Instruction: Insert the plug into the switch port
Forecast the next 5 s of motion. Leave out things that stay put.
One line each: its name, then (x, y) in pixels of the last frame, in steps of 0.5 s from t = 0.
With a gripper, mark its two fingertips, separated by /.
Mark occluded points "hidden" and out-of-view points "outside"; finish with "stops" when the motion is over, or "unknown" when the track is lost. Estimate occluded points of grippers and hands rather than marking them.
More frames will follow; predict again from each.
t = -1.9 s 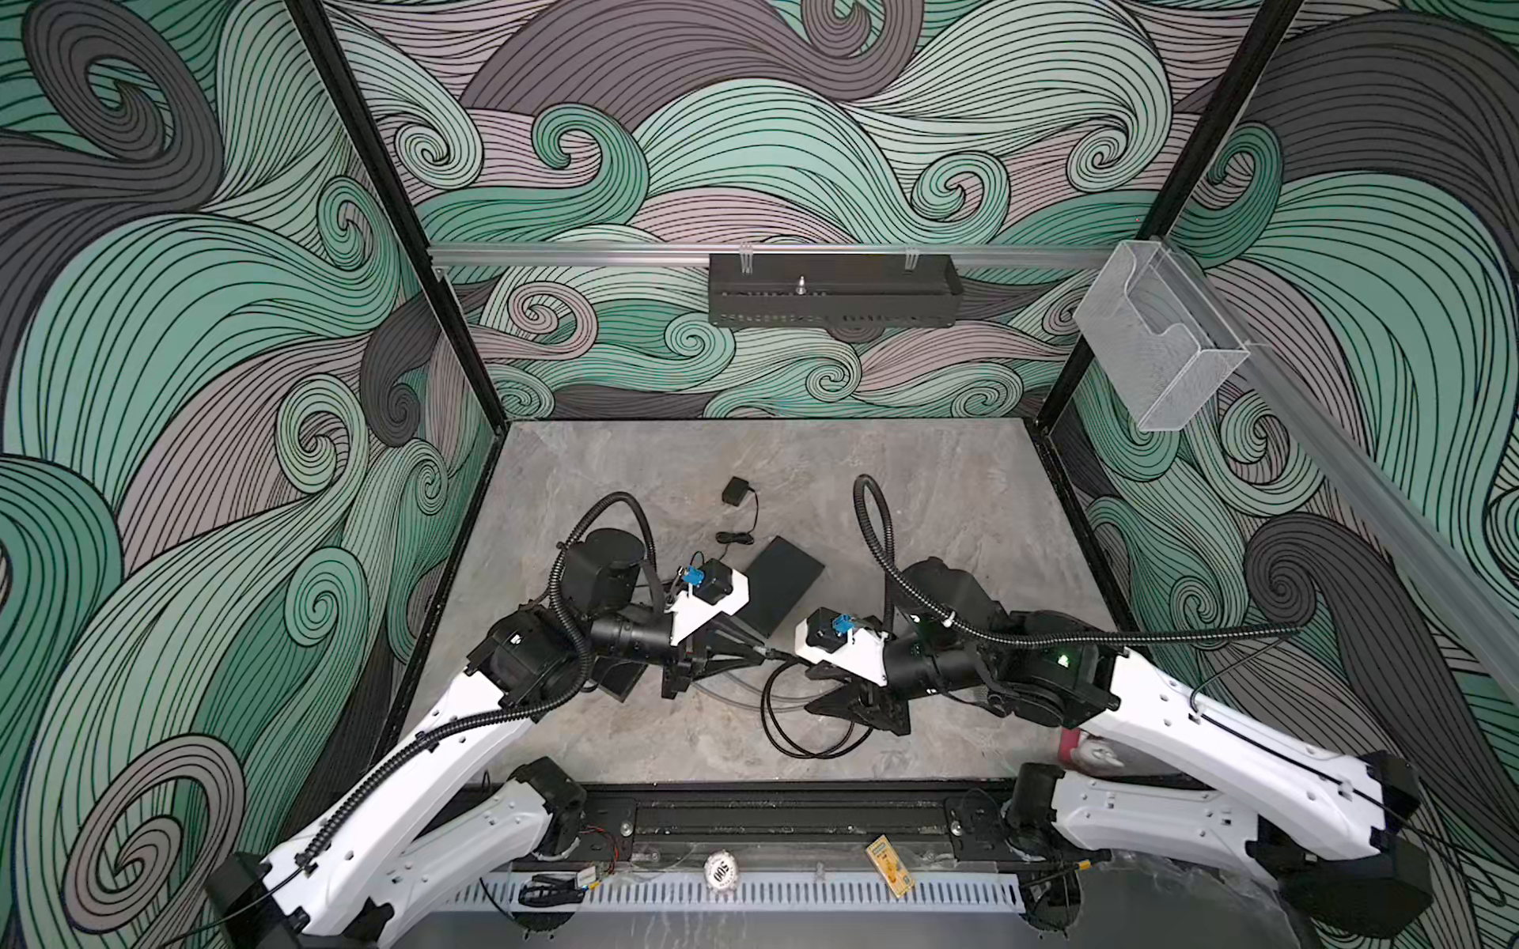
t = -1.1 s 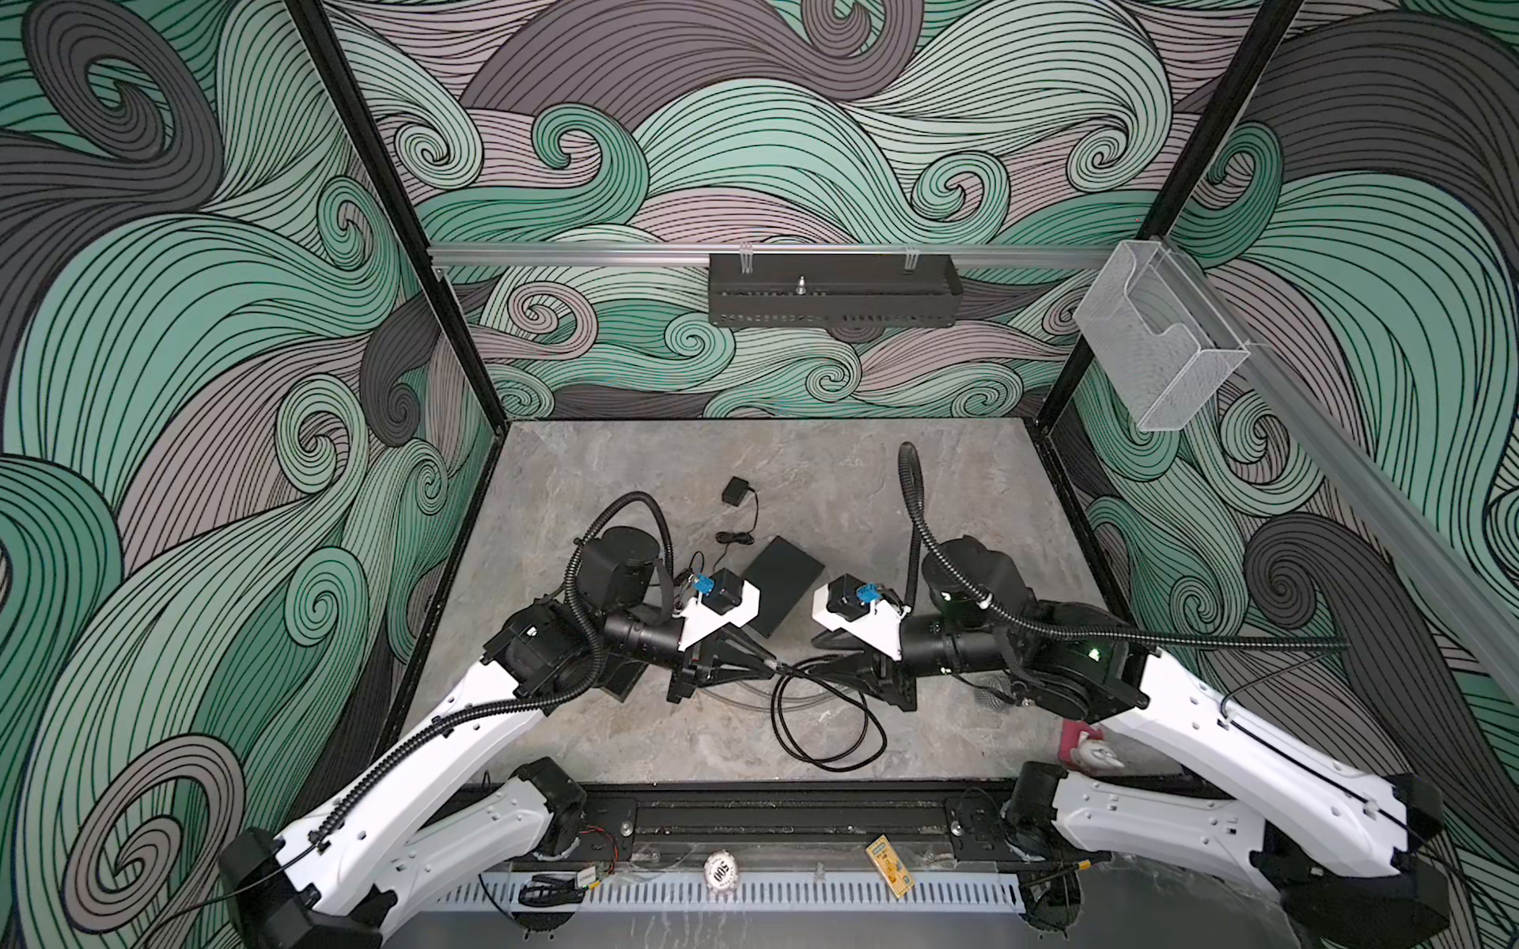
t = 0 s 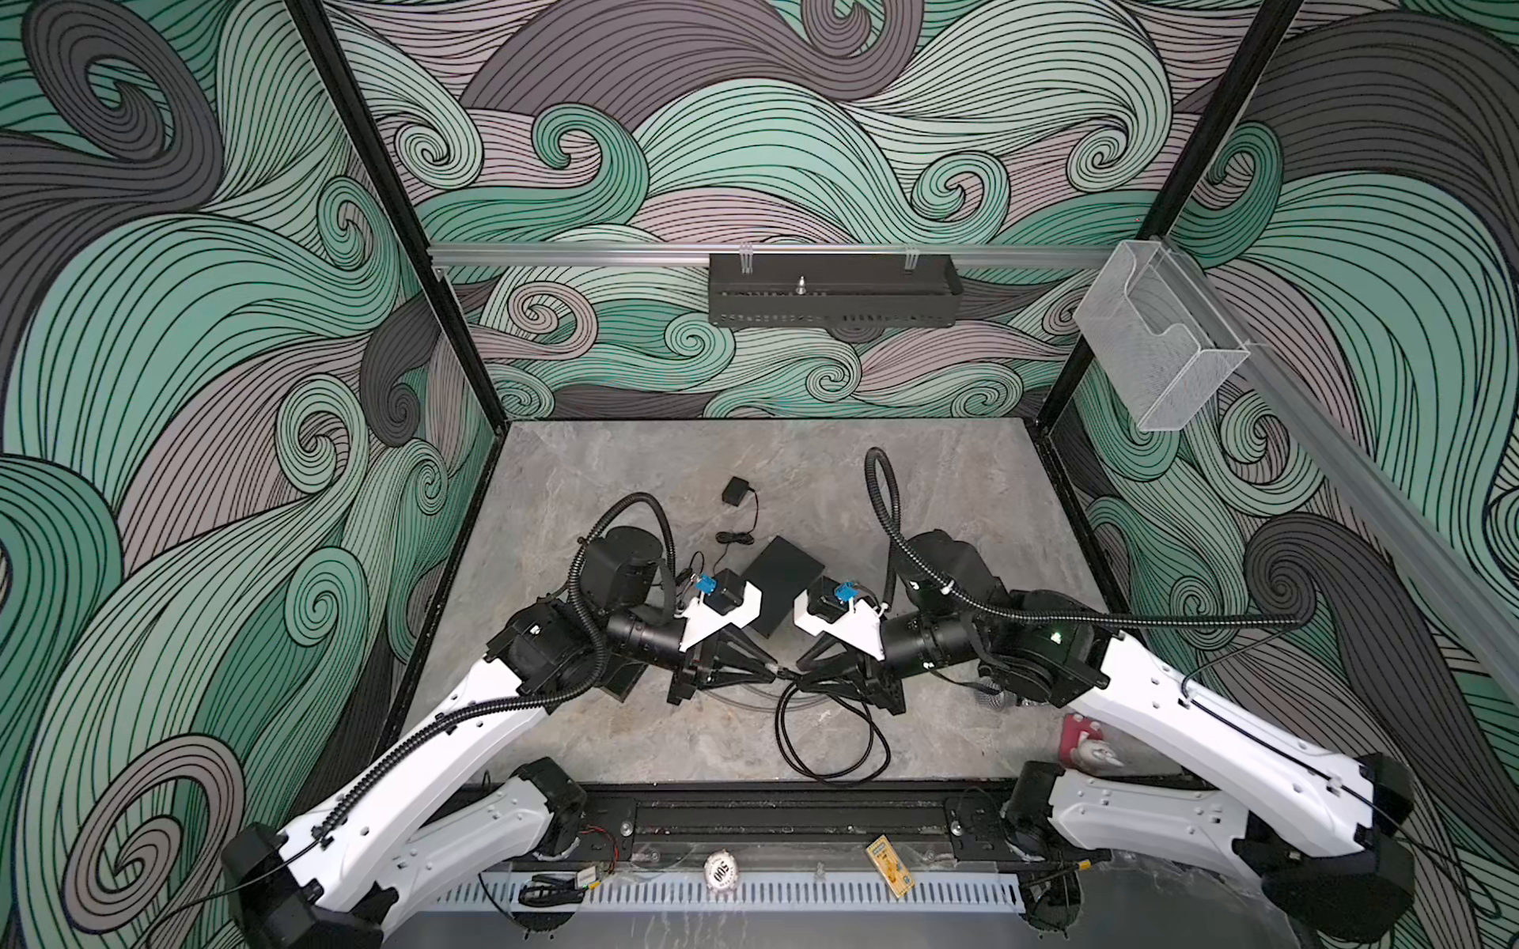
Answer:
black coiled cable with plug: (831, 726) (831, 726) (831, 726) (833, 719) (876, 522) (923, 571) (925, 601) (921, 618) (917, 635) (918, 639) (932, 624)
robot's left gripper: (774, 668)/(773, 675) (775, 666)/(774, 674) (775, 666)/(774, 674) (756, 610)/(769, 668) (702, 583)/(741, 640) (722, 585)/(758, 634) (711, 509)/(756, 528) (701, 513)/(751, 517) (712, 546)/(753, 553) (713, 571)/(750, 574) (731, 522)/(766, 528)
robot's right gripper: (799, 685)/(799, 667) (796, 689)/(797, 675) (798, 686)/(798, 680) (809, 650)/(810, 644) (877, 426)/(881, 422) (885, 541)/(888, 539) (840, 567)/(843, 565) (843, 631)/(846, 628) (842, 629)/(845, 626) (844, 640)/(847, 637) (858, 583)/(861, 581)

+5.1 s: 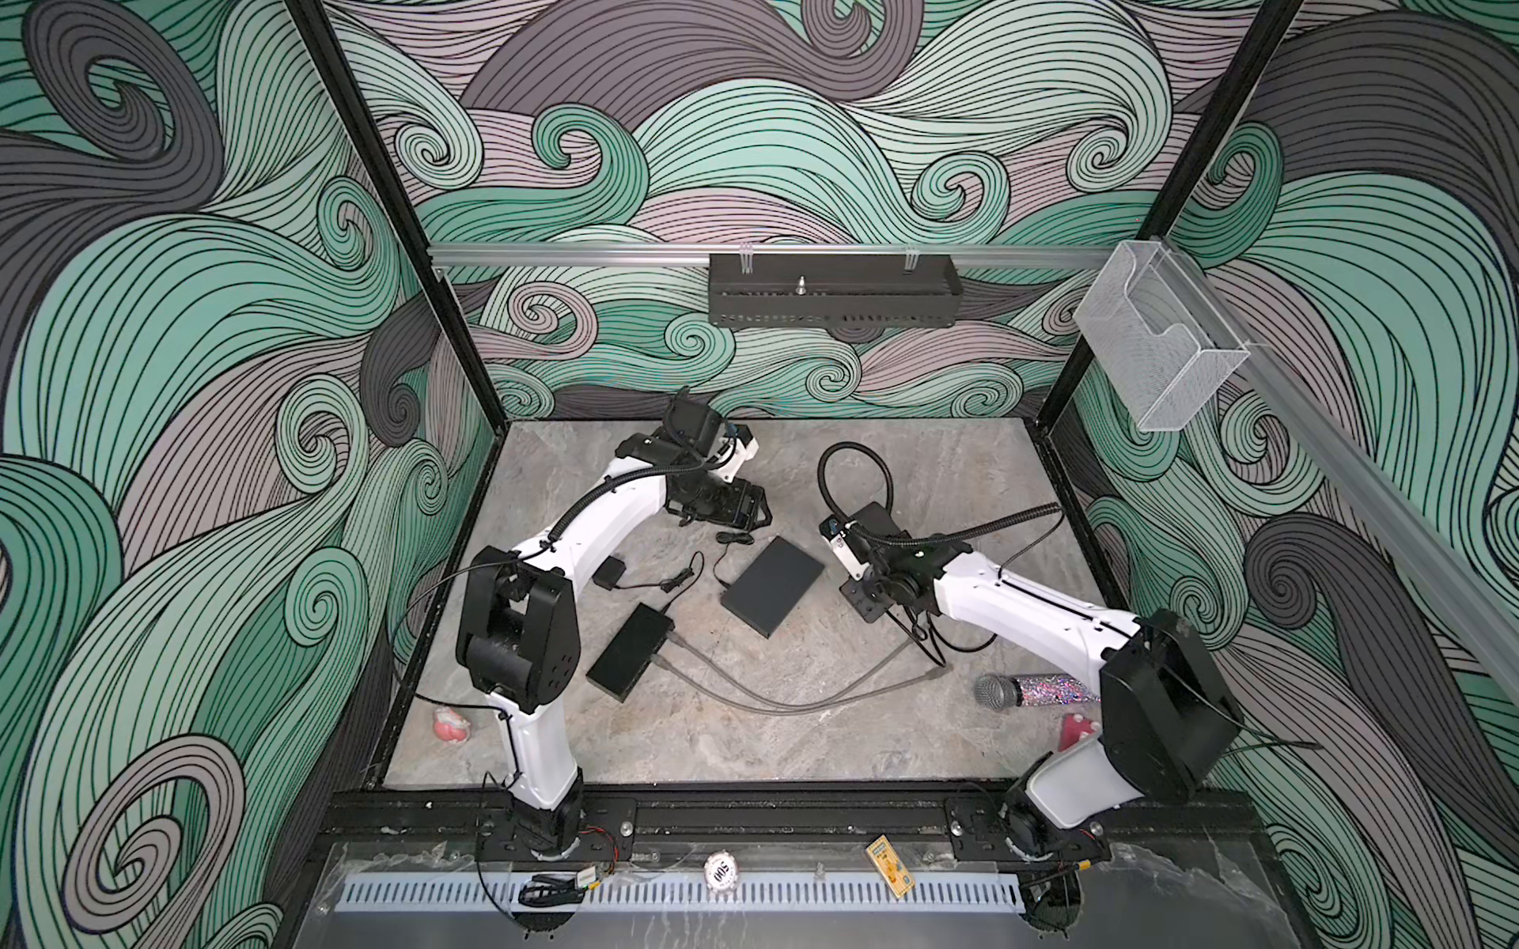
black coiled cable with plug: (935, 622) (949, 612) (931, 618) (919, 624) (916, 625) (910, 626) stops
robot's left gripper: (735, 514)/(769, 520) (728, 535)/(764, 542) (728, 540)/(763, 548) (734, 559)/(767, 564) (734, 568)/(767, 572) (736, 572)/(767, 575) stops
robot's right gripper: (864, 586)/(867, 584) (907, 548)/(911, 546) (850, 591)/(853, 589) (833, 622)/(836, 619) (835, 616)/(837, 613) (829, 619)/(831, 616) (829, 619)/(831, 616) (826, 627)/(829, 624) (824, 622)/(826, 619) stops

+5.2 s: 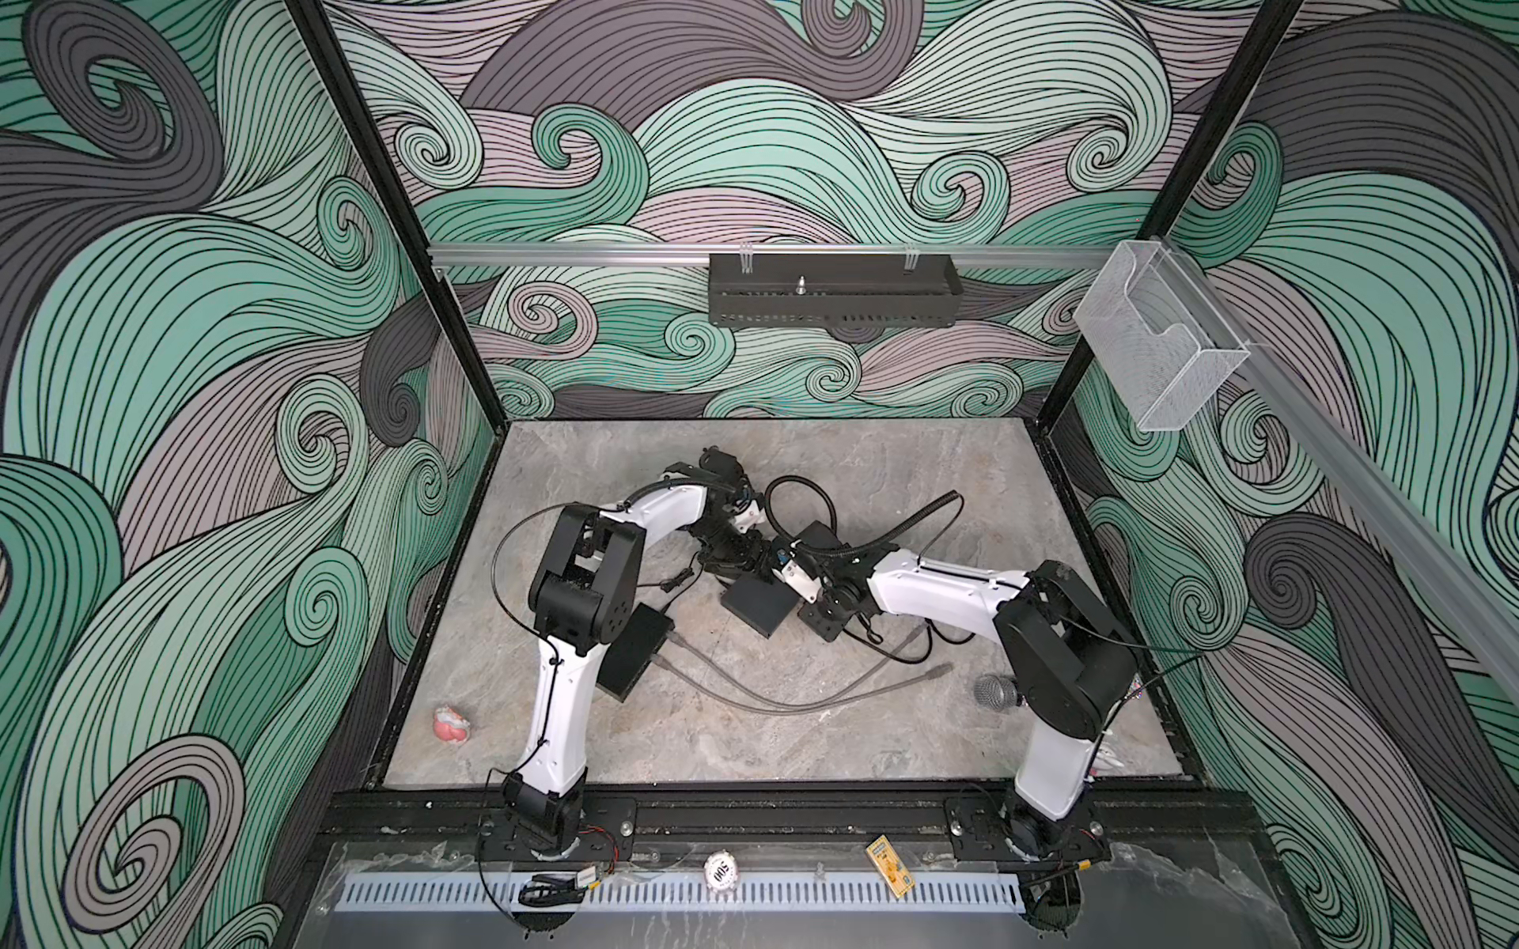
black coiled cable with plug: (902, 626) (900, 626) (909, 626) (901, 635) (893, 644) stops
robot's left gripper: (744, 578)/(774, 581) (744, 579)/(775, 581) (744, 558)/(778, 562) (778, 583)/(781, 605) (787, 593)/(782, 621) (786, 602)/(783, 617) (785, 605)/(784, 611) (786, 604)/(785, 610) (782, 609)/(781, 615) stops
robot's right gripper: (821, 614)/(823, 610) (821, 617)/(823, 614) (830, 603)/(833, 600) (823, 605)/(825, 601) (802, 624)/(803, 620) (799, 623)/(801, 619) (797, 626)/(801, 616) (796, 628)/(802, 612) (797, 640)/(801, 625) stops

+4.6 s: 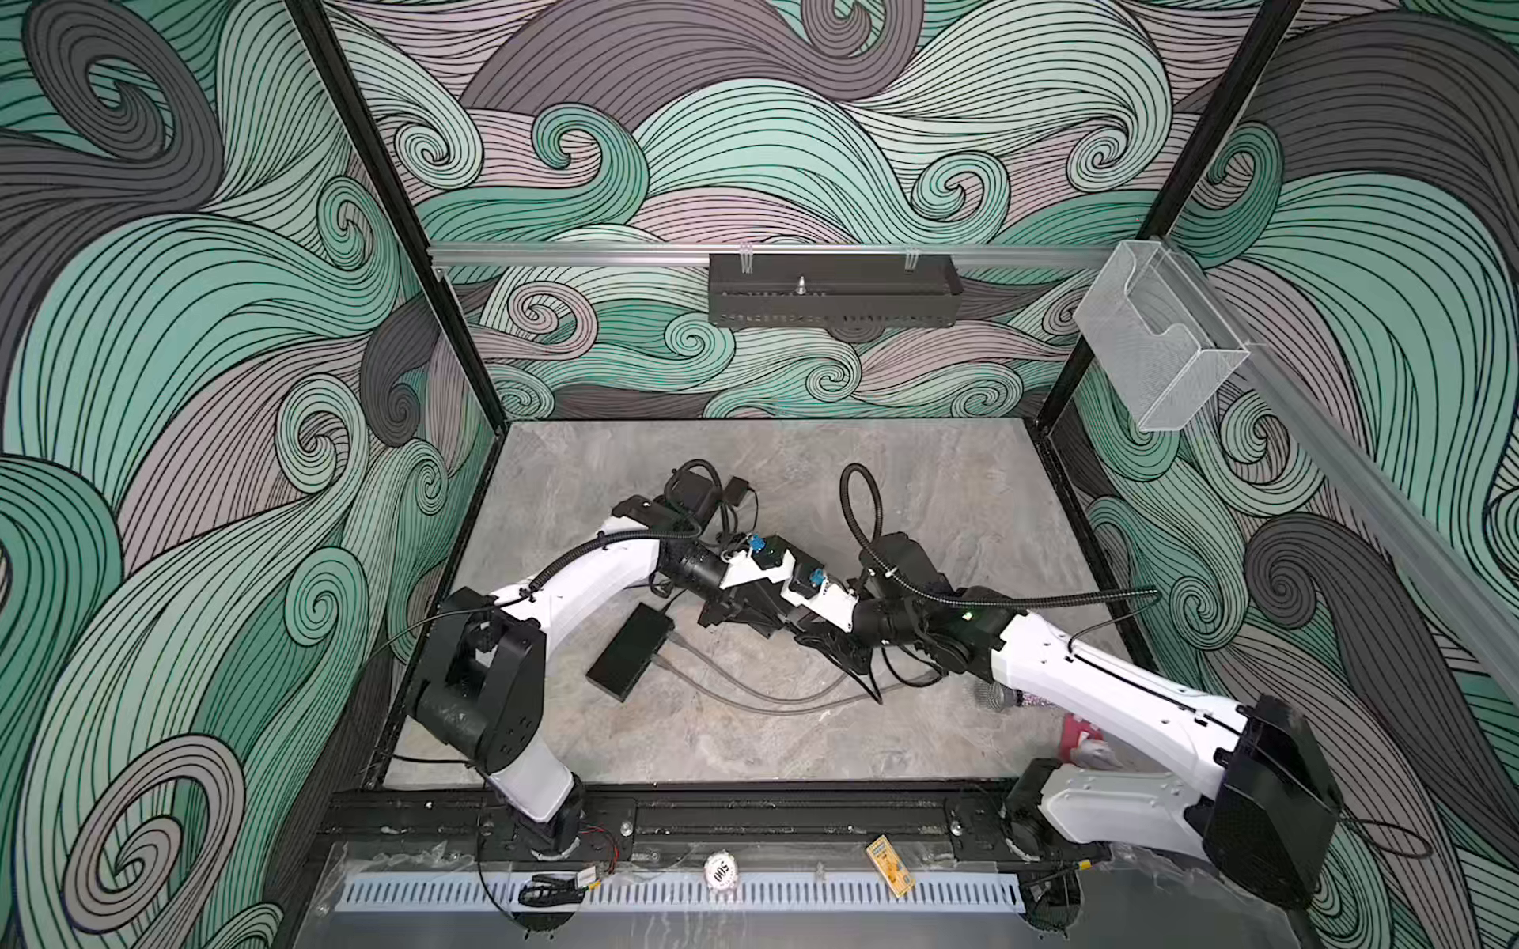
robot's left gripper: (784, 619)/(782, 625) (784, 620)/(782, 626) (790, 587)/(783, 635) (749, 525)/(773, 550) (734, 562)/(760, 572) (735, 568)/(761, 576) (734, 568)/(761, 574) (736, 571)/(764, 578) stops
robot's right gripper: (797, 640)/(801, 626) (796, 640)/(797, 633) (797, 637)/(799, 633) (824, 617)/(826, 614) (823, 628)/(824, 625) (817, 623)/(819, 621) stops

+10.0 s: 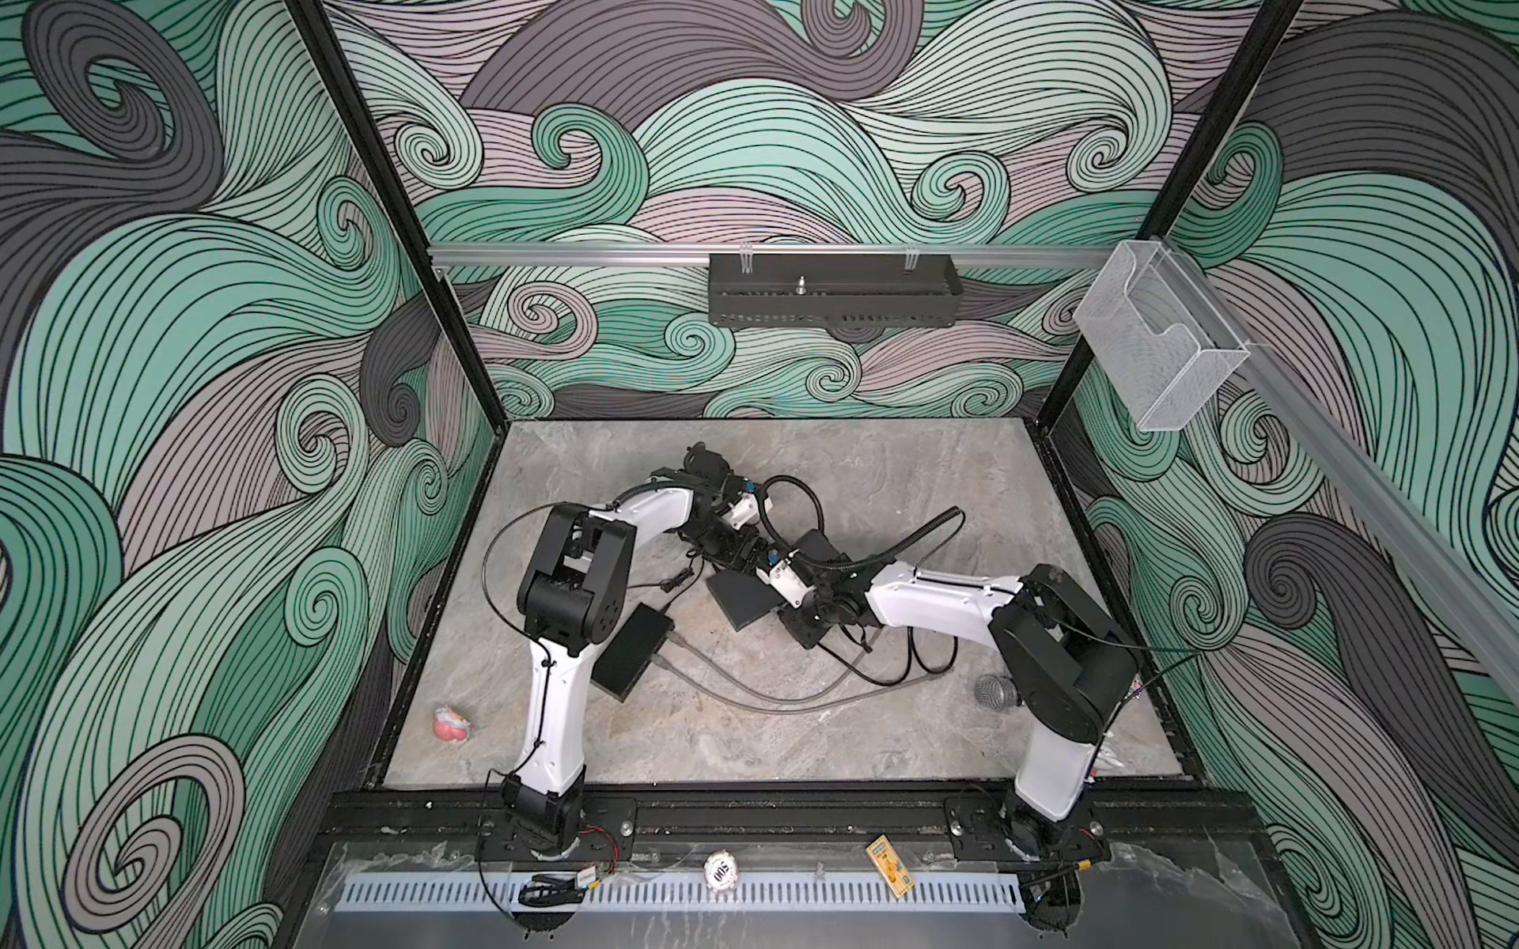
robot's left gripper: (745, 568)/(774, 577) (750, 564)/(778, 575) (749, 571)/(775, 580) (749, 572)/(771, 582) (755, 563)/(774, 571) (758, 562)/(773, 569) (759, 561)/(772, 568) (759, 561)/(772, 568) (760, 546)/(773, 555) (762, 550)/(781, 561) (743, 524)/(782, 551)
robot's right gripper: (790, 621)/(793, 619) (796, 614)/(798, 612) (810, 604)/(812, 602) (808, 607)/(811, 605) (807, 606)/(810, 605) (807, 606)/(809, 604) (806, 605)/(809, 603) (806, 605)/(809, 602) (792, 596)/(794, 594) (786, 595)/(793, 590) (789, 577)/(806, 562)

